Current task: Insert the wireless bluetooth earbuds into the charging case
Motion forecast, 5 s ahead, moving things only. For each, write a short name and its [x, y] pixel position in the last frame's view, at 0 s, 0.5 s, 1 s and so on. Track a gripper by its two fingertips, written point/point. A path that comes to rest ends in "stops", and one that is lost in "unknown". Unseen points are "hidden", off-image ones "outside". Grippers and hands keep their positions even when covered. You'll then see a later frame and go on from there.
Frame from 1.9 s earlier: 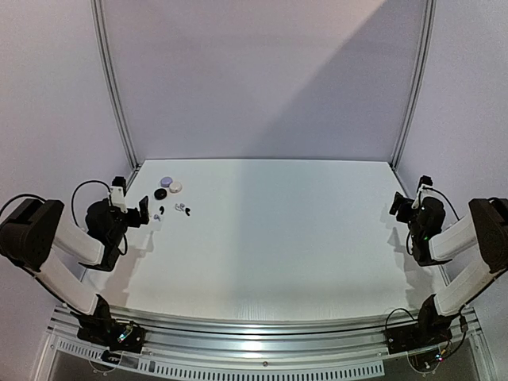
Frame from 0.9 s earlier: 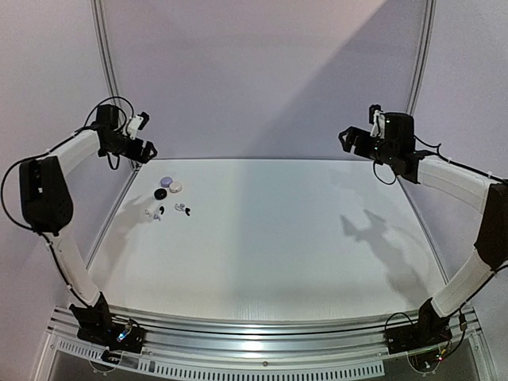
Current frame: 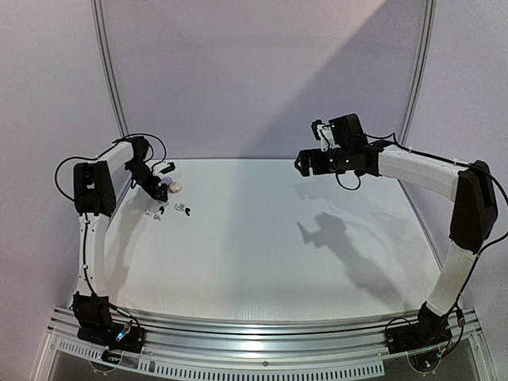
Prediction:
black charging case: [160, 194] [160, 193] [159, 184] [199, 141] [219, 147] [226, 148] [228, 152] [230, 160] [228, 164] [225, 168] [225, 170]
robot's left gripper: [154, 189]/[166, 200] [158, 191]/[165, 197] [157, 180]/[163, 186] [200, 132]/[201, 149] [221, 142]/[220, 161] [221, 140]/[221, 159] [220, 140]/[220, 160] [216, 126]/[214, 160] [223, 156]/[219, 175] [223, 162]/[221, 171] [224, 165]/[223, 171]
robot's right gripper: [296, 164]/[322, 162] [297, 161]/[324, 159] [296, 151]/[323, 151] [265, 122]/[286, 129] [228, 141]/[242, 147] [221, 146]/[230, 150] [219, 152]/[222, 153] [230, 178]/[233, 177] [232, 168]/[234, 164] [229, 172]/[231, 167] [231, 173]/[233, 169]

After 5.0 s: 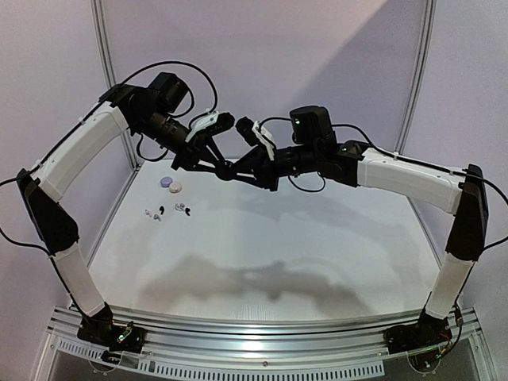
black charging case: [225, 170] [231, 128] [218, 114] [215, 107] [213, 117] [220, 127] [224, 137] [221, 141] [221, 141] [220, 145] [220, 150]
robot's left gripper: [224, 165]/[223, 171] [227, 126]/[228, 130] [210, 109]/[210, 111] [208, 102]/[209, 104] [209, 103]/[209, 105] [207, 128]/[207, 146] [215, 141]/[212, 156] [218, 147]/[215, 156] [218, 148]/[217, 153] [218, 148]/[216, 155] [216, 153]/[215, 160]
robot's right gripper: [231, 173]/[233, 169] [251, 136]/[265, 120] [241, 110]/[247, 106] [224, 109]/[226, 105] [219, 108]/[220, 106] [224, 133]/[227, 129] [228, 143]/[230, 137] [224, 145]/[226, 139] [223, 145]/[225, 139] [221, 148]/[226, 130] [220, 151]/[226, 135]

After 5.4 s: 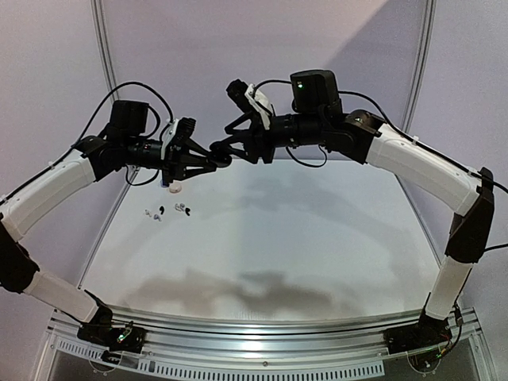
black charging case: [220, 155] [220, 157] [218, 154] [213, 144] [209, 135] [204, 132] [202, 130] [201, 131] [201, 133] [205, 136] [224, 135]
robot's left gripper: [216, 160]/[215, 168] [216, 163]/[215, 170] [215, 161]/[215, 167] [211, 153]/[210, 158] [208, 143]/[208, 148] [202, 142]/[202, 146] [202, 139]/[202, 143] [202, 139]/[202, 143] [202, 139]/[202, 143] [205, 139]/[205, 158] [190, 157]/[195, 171]
robot's right gripper: [221, 145]/[228, 130] [217, 150]/[226, 131] [218, 153]/[226, 136] [228, 140]/[235, 129] [223, 142]/[229, 131] [217, 142]/[223, 134] [210, 145]/[213, 139] [208, 140]/[209, 136] [208, 141]/[209, 137] [210, 151]/[211, 147] [234, 141]/[237, 138]

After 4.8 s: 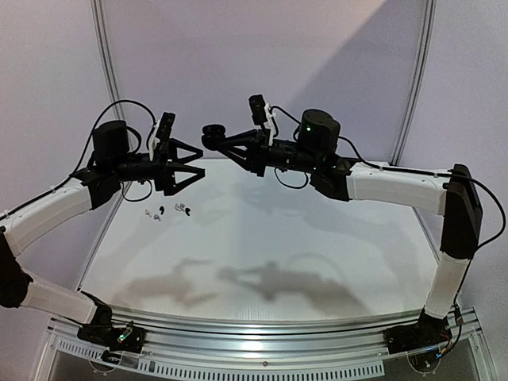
black charging case: [214, 137] [247, 131] [246, 136] [247, 134] [246, 134] [246, 134] [246, 134] [246, 134] [246, 135] [246, 136] [228, 131]
black earbud: [162, 210] [162, 210] [162, 210] [162, 210] [162, 210] [162, 210] [162, 210] [162, 208] [163, 202] [165, 195] [165, 148]
robot's left gripper: [201, 153]/[203, 172] [172, 162]/[183, 167] [157, 194]/[169, 198] [160, 204]/[169, 206] [160, 207]/[168, 208] [159, 207]/[167, 209] [156, 209]/[163, 209] [158, 208]/[164, 209] [160, 208]/[164, 208] [163, 199]/[167, 199] [156, 112]/[159, 112]
robot's right gripper: [221, 146]/[223, 143] [250, 141]/[253, 138] [251, 144]/[254, 141] [251, 143]/[254, 140] [250, 142]/[254, 140] [250, 143]/[254, 140] [250, 143]/[254, 140] [250, 143]/[254, 140] [250, 144]/[253, 141] [250, 145]/[253, 142] [243, 139]/[246, 136]

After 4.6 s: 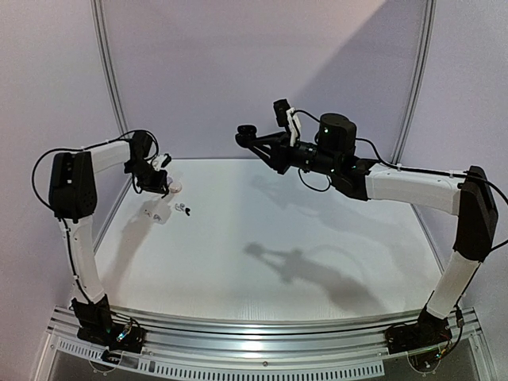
black charging case: [246, 137] [226, 130] [206, 124] [205, 113] [204, 102] [201, 106] [198, 112] [197, 116] stops
black earbud: [165, 194] [165, 141] [166, 92] [174, 92] [182, 91] [189, 99] [195, 108] [193, 112] stops
robot's left gripper: [164, 192]/[167, 192] [154, 102]/[157, 102] [164, 86]/[166, 86] [175, 90]/[176, 93] [177, 82]/[178, 86] [192, 94]/[193, 98] [193, 98]/[194, 102] [186, 102]/[187, 106] [188, 107]/[188, 111] [190, 112]/[190, 116] [190, 110]/[190, 114]
robot's right gripper: [250, 145]/[253, 142] [239, 138]/[242, 135] [211, 134]/[214, 130] [207, 129]/[210, 124] [207, 116]/[212, 110] [205, 119]/[210, 112] [202, 127]/[206, 119] [202, 132]/[206, 125] stops

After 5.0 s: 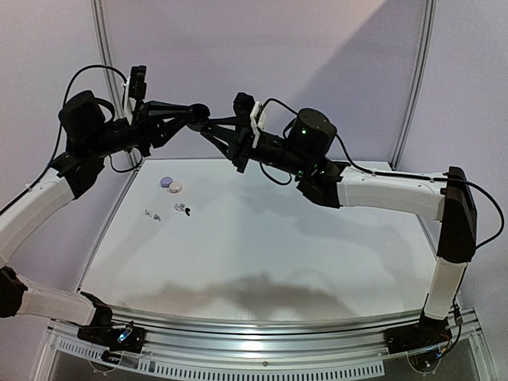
black charging case: [198, 117] [199, 115] [199, 113] [199, 111] [199, 108] [200, 106] [199, 105] [196, 109] stops
robot's left gripper: [190, 110]/[190, 114] [188, 107]/[189, 110] [189, 106]/[190, 110] [189, 104]/[190, 110] [189, 102]/[191, 114] [187, 102]/[189, 116] [180, 104]/[180, 121] [193, 117]/[189, 129] [192, 117]/[189, 128] [191, 115]/[189, 122] [191, 115]/[189, 121]
robot's right gripper: [202, 132]/[205, 125] [202, 128]/[206, 121] [203, 127]/[207, 121] [203, 125]/[207, 118] [205, 122]/[209, 115] [206, 116]/[210, 110] [206, 119]/[209, 112] [203, 123]/[206, 116] [203, 116]/[205, 109] [200, 123]/[203, 116] [200, 122]/[202, 115]

